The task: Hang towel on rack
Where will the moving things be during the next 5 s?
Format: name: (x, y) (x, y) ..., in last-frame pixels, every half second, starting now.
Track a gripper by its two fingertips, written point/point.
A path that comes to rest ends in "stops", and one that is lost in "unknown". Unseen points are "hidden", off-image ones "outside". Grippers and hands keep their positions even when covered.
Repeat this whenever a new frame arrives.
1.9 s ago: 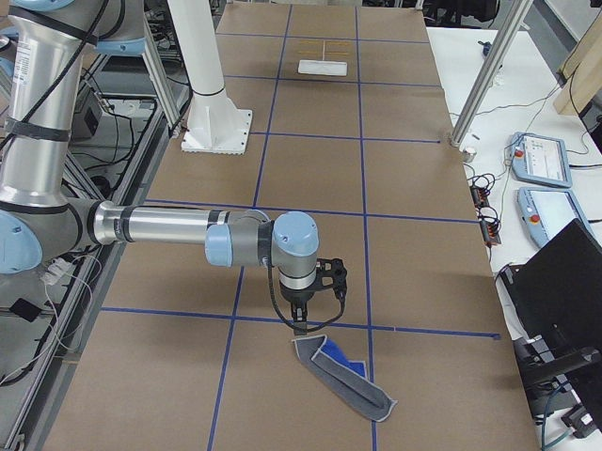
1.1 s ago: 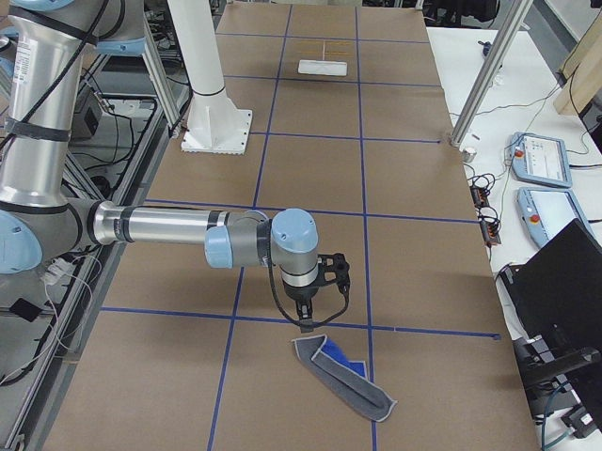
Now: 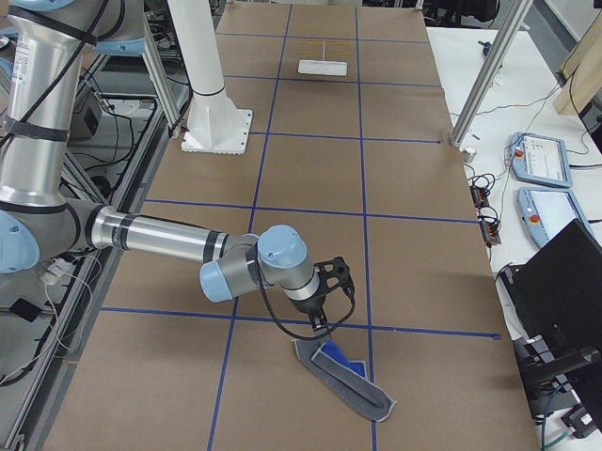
robot's right gripper: (318, 306)/(328, 337) (307, 335)/(315, 369) (319, 330)/(330, 361) (322, 334)/(334, 362) (324, 346)/(331, 362) (323, 351)/(329, 364) (324, 360)/(324, 360) (328, 355)/(328, 356) (323, 345)/(332, 367) (315, 347)/(325, 373) (315, 347)/(324, 370)

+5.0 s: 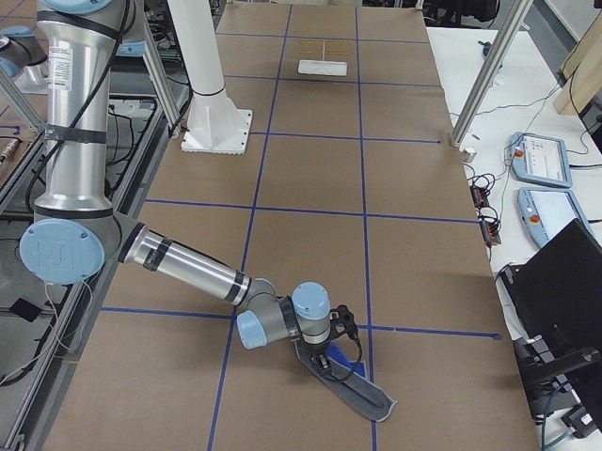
gray and blue towel: (344, 377) (344, 371) (344, 365) (351, 318) (362, 235) (364, 167) (350, 136) (346, 116) (344, 107) (343, 100) (343, 97)
robot's left gripper: outside outside outside outside outside (369, 14)/(366, 17) (360, 46)/(370, 44) (350, 72)/(365, 68) (348, 77)/(367, 71) (349, 77)/(368, 70) (344, 80)/(363, 73)
robot's right gripper: (315, 347)/(324, 370) (321, 356)/(322, 360) (331, 343)/(331, 343) (375, 281)/(375, 281) (391, 192)/(391, 192) (374, 132)/(374, 132) (360, 101)/(360, 101) (351, 75)/(352, 75) (349, 67)/(349, 67) (349, 64)/(350, 65) (350, 61)/(350, 61)

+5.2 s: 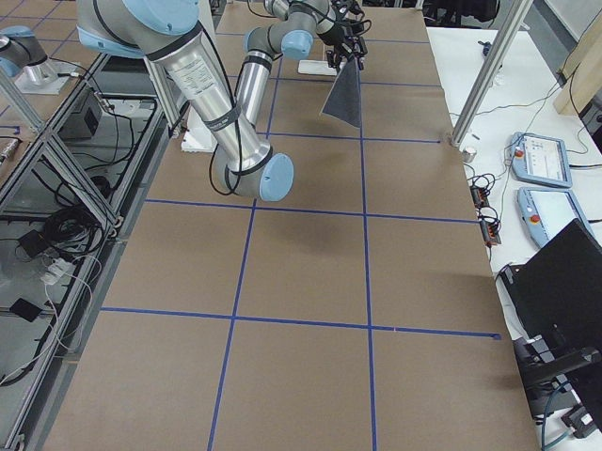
gray and blue towel: (343, 96) (345, 95) (347, 95) (348, 91) (345, 74) (342, 57) (339, 50) (336, 47) (334, 46) (335, 54) (335, 59)
robot's left gripper: (340, 83)/(359, 76) (338, 85)/(356, 78) (348, 85)/(351, 83) (357, 80)/(358, 80) (363, 71)/(364, 71) (351, 57)/(351, 57) (345, 41)/(345, 41) (340, 34)/(340, 34) (331, 36)/(331, 36) (333, 35)/(331, 36) (339, 27)/(335, 30)
robot's right gripper: (350, 60)/(351, 60) (351, 60)/(351, 60) (350, 59)/(350, 59) (346, 59)/(353, 65) (352, 67)/(365, 83) (376, 101)/(391, 117) (397, 148)/(412, 167) (395, 210)/(412, 232) (388, 258)/(408, 281) (375, 286)/(393, 313) (365, 296)/(382, 325)

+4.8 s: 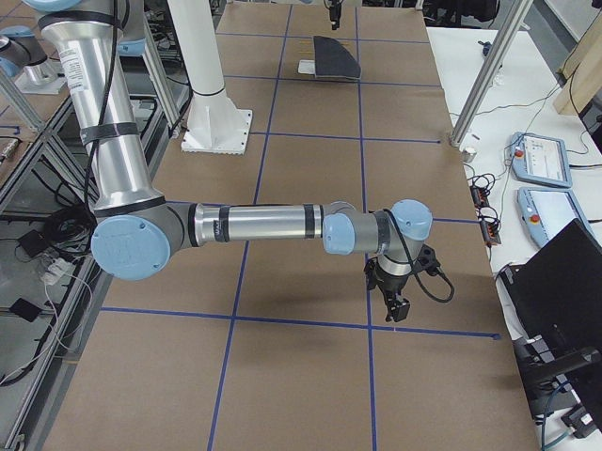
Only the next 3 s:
robot's left gripper: (336, 32)/(333, 34) (345, 17)/(341, 21) outside/(344, 5) outside/(338, 0) stops
robot's right gripper: (371, 291)/(389, 319) (354, 308)/(369, 338) stops

